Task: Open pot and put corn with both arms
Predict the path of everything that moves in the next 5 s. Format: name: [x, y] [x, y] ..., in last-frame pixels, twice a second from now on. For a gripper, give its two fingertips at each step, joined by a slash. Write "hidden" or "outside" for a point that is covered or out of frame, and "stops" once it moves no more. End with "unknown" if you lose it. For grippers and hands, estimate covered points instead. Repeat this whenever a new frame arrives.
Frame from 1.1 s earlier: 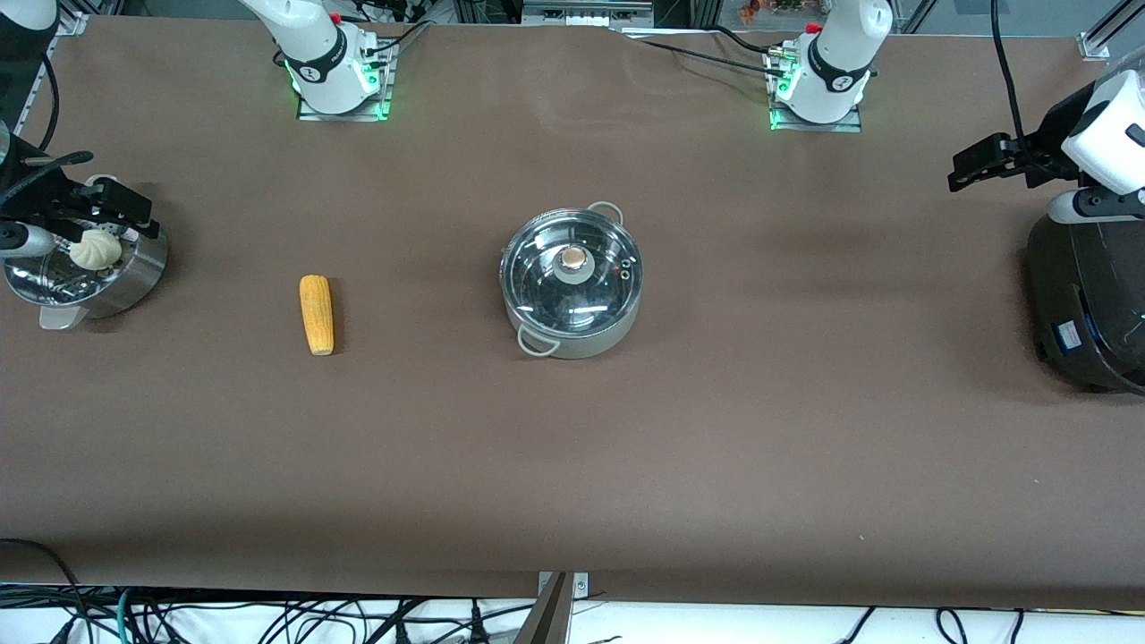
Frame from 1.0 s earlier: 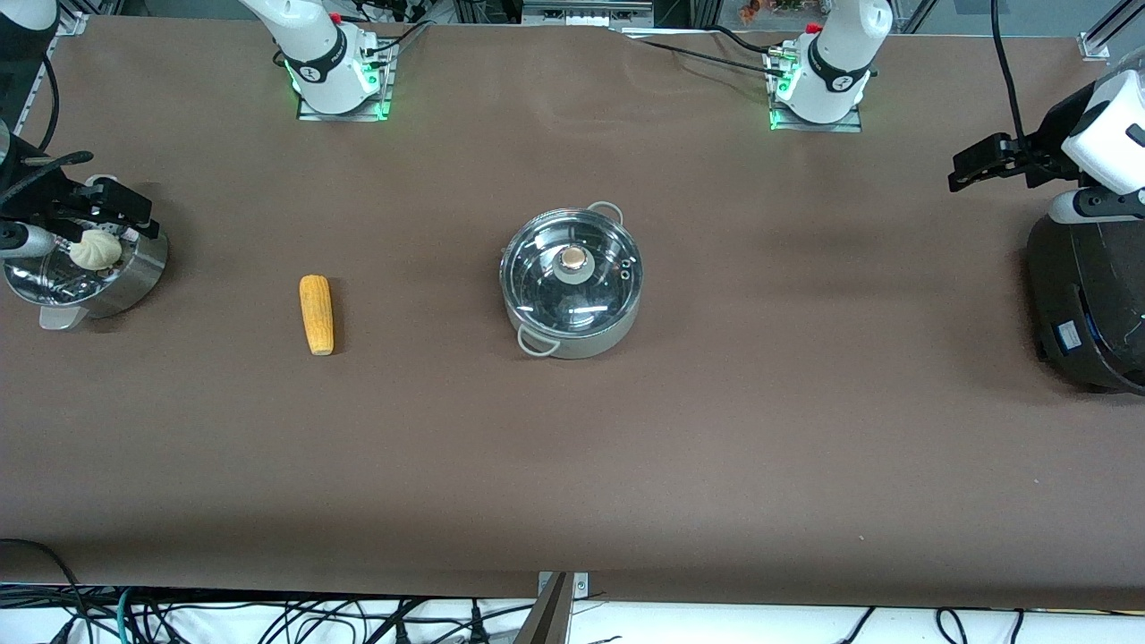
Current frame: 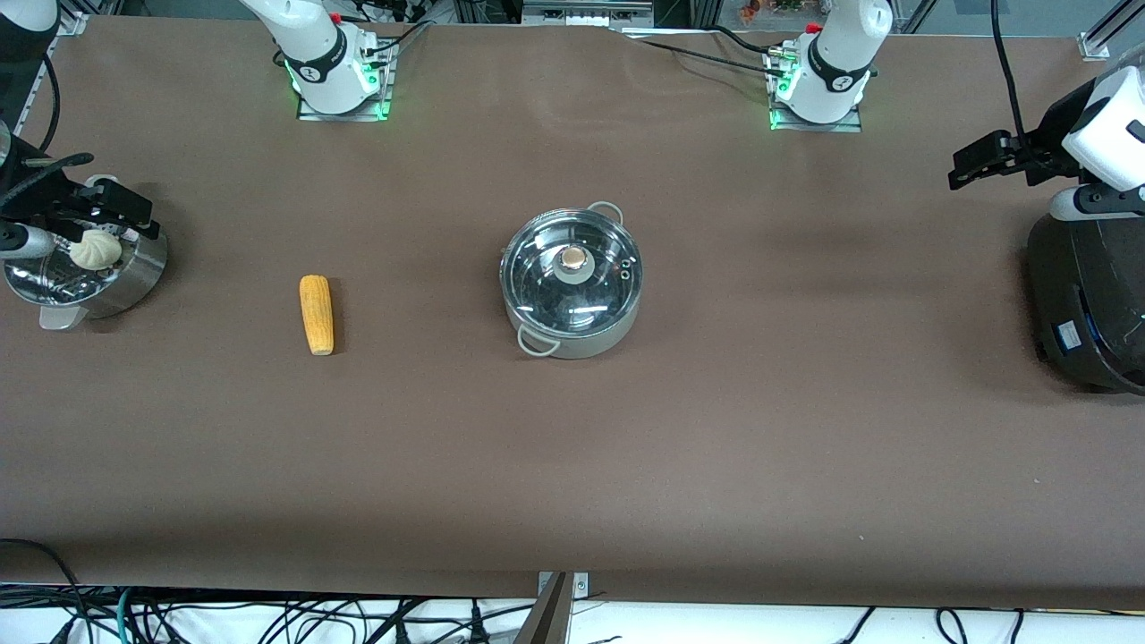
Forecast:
glass pot lid: [571, 272] [571, 272] [571, 272] [571, 272] [571, 272] [571, 272] [571, 272] [571, 271] [572, 270] [596, 271] [735, 277]
robot's left gripper: [952, 182]/[1024, 178] [948, 181]/[1020, 178] [929, 186]/[1000, 181] [735, 237]/[796, 228] [584, 247]/[641, 235] [544, 270]/[595, 259] [549, 277]/[588, 268] [544, 272]/[594, 262] [558, 265]/[586, 260] [570, 263]/[598, 258] [730, 270]/[762, 266]
robot's right gripper: [85, 236]/[154, 233] [109, 231]/[174, 231] [125, 237]/[189, 235] [161, 274]/[228, 265] [232, 303]/[287, 292] [282, 316]/[329, 304] [300, 323]/[327, 316] [300, 327]/[323, 321] [300, 327]/[322, 321] [288, 327]/[311, 321] [312, 306]/[335, 300]

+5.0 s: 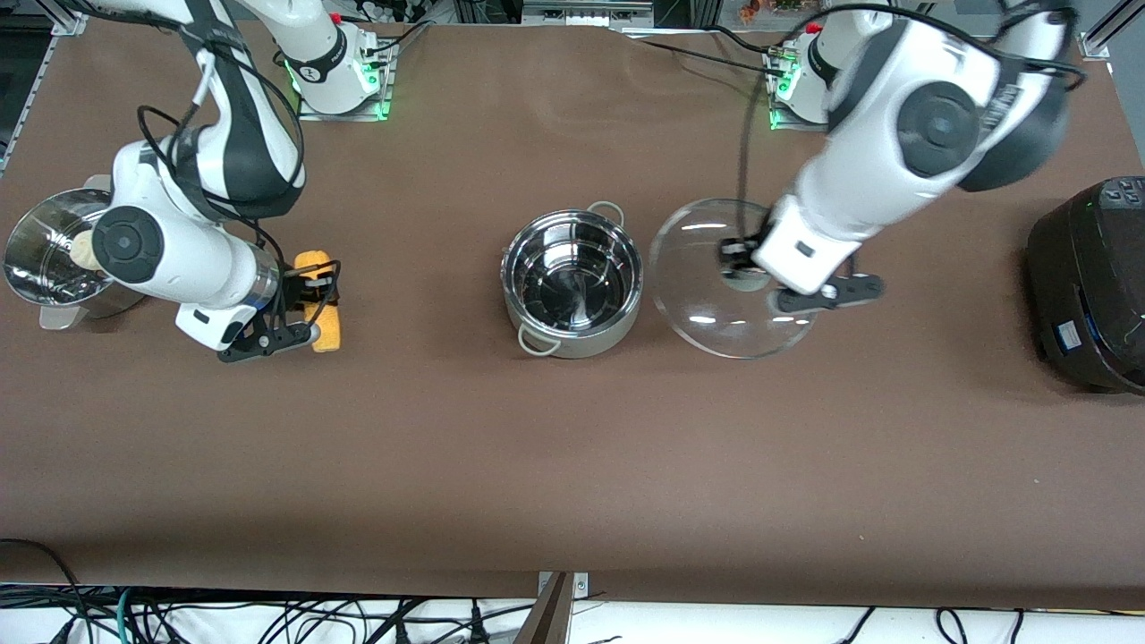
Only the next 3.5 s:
yellow corn cob: [320, 301] [430, 282] [540, 264] [564, 271] stops
glass pot lid: [735, 277] [764, 289] [792, 301] stops
robot's left gripper: [730, 270]/[762, 266] [813, 295]/[840, 294] [792, 296]/[816, 296] [803, 297]/[850, 297] [892, 232]/[959, 232] [947, 196]/[1021, 193] stops
robot's right gripper: [312, 306]/[335, 300] [439, 288]/[456, 283] [541, 269]/[558, 266] [559, 273]/[576, 272] [528, 283]/[575, 278] [385, 282]/[445, 283] [167, 282]/[236, 285] [126, 226]/[194, 228]

